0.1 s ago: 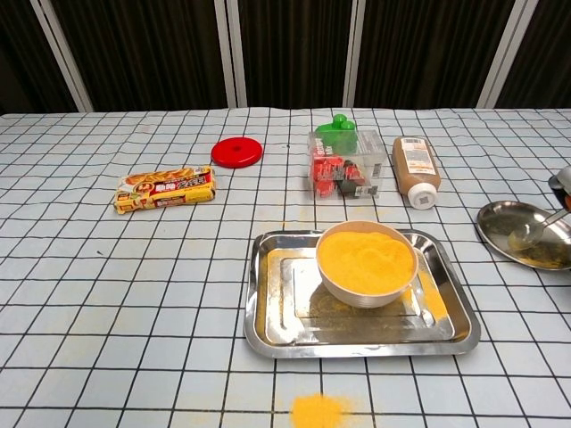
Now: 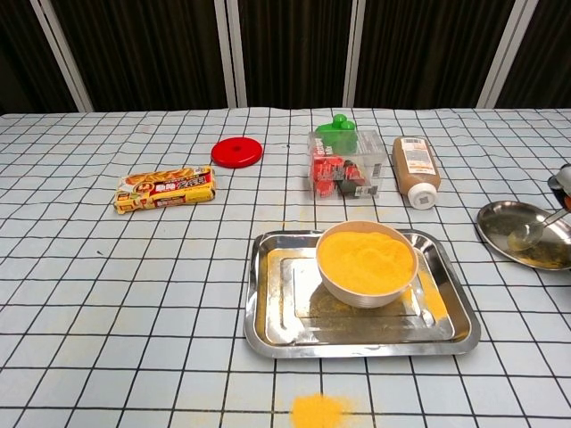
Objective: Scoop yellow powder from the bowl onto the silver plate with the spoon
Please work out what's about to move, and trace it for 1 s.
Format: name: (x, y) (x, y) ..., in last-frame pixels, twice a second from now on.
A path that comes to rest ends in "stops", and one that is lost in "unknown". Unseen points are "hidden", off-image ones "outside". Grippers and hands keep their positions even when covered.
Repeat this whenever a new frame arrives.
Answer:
clear plastic spoon: (537, 230) (544, 249) (544, 249)

